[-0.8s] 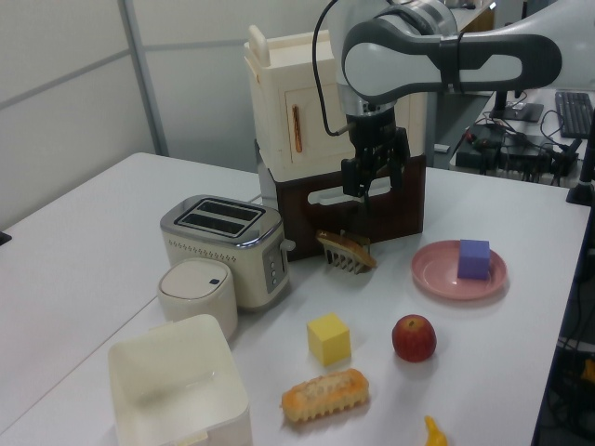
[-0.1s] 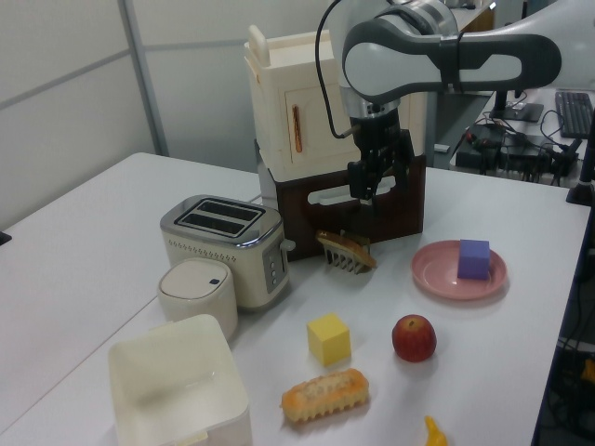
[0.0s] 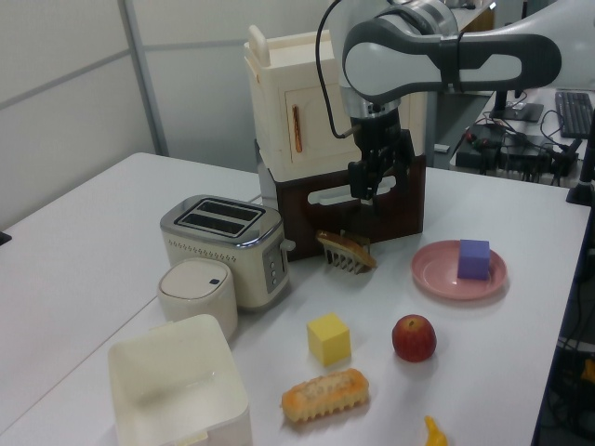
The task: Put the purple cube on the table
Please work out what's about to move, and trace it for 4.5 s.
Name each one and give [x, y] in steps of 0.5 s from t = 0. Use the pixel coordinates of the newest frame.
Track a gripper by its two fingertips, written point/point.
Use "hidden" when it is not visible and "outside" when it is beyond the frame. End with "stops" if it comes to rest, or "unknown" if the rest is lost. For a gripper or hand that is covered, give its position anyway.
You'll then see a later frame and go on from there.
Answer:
purple cube: [473, 259] [473, 259] [473, 259] [473, 259] [473, 259] [474, 256] [453, 263] [401, 299] [379, 315] [379, 315]
gripper: [403, 190]/[375, 214] [424, 187]/[408, 210] [455, 193]/[444, 213] [468, 215]/[462, 238] [474, 232]/[473, 256] [472, 250]/[472, 268] [459, 240]/[456, 257] [399, 297]/[390, 317] [381, 288]/[362, 319] [374, 248]/[351, 278]

